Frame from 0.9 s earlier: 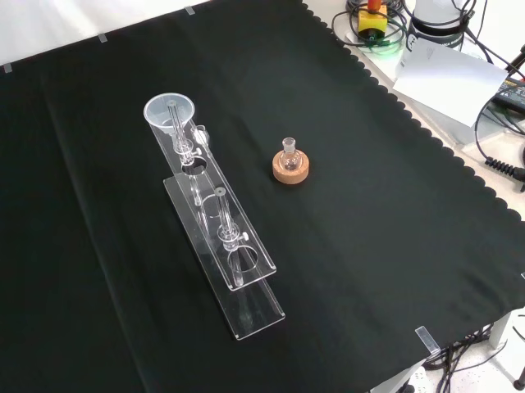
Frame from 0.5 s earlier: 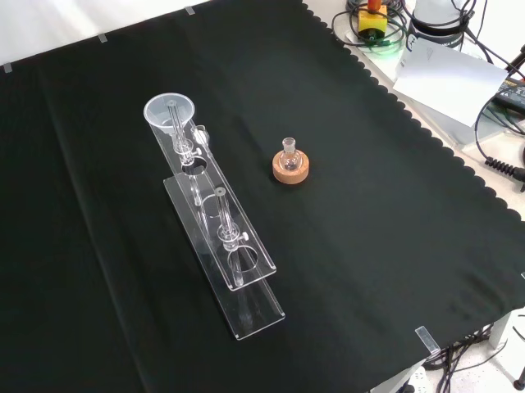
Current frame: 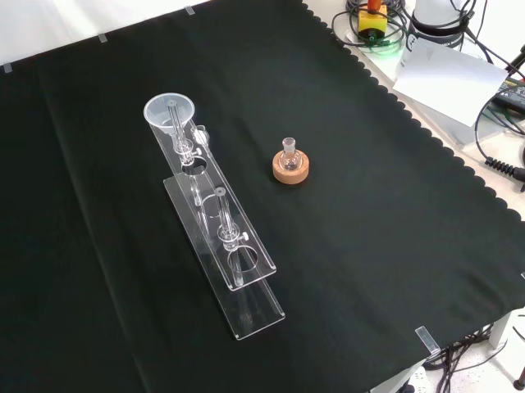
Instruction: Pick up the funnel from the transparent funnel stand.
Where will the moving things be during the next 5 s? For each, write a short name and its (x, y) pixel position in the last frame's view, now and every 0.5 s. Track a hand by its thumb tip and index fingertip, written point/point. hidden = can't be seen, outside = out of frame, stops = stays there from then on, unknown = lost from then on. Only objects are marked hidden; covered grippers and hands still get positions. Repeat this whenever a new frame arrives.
white and black robot hand: outside outside outside (194, 29)/(147, 27) (190, 70)/(135, 67) (199, 97)/(134, 94) (208, 111)/(138, 110) (211, 113)/(137, 114) (212, 113)/(136, 116) (212, 114)/(136, 120) (208, 115)/(133, 119)

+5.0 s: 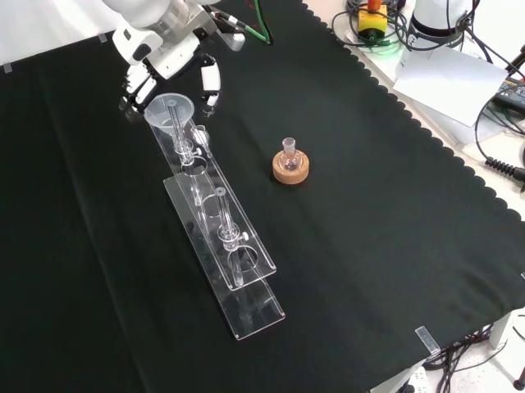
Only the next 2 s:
translucent plastic funnel: (170, 114) (170, 114) (170, 114) (176, 112) (174, 83)
transparent acrylic funnel stand: (218, 228) (218, 228) (218, 228) (219, 227) (208, 221)
glass tube with stopcock: (185, 151) (185, 151) (185, 151) (187, 149) (171, 148)
glass tube with stopcock: (230, 235) (230, 235) (230, 235) (231, 234) (220, 228)
white and black robot hand: (208, 115)/(133, 119) (205, 118)/(131, 122) (206, 120)/(131, 125) (212, 122)/(137, 128) (210, 97)/(135, 98)

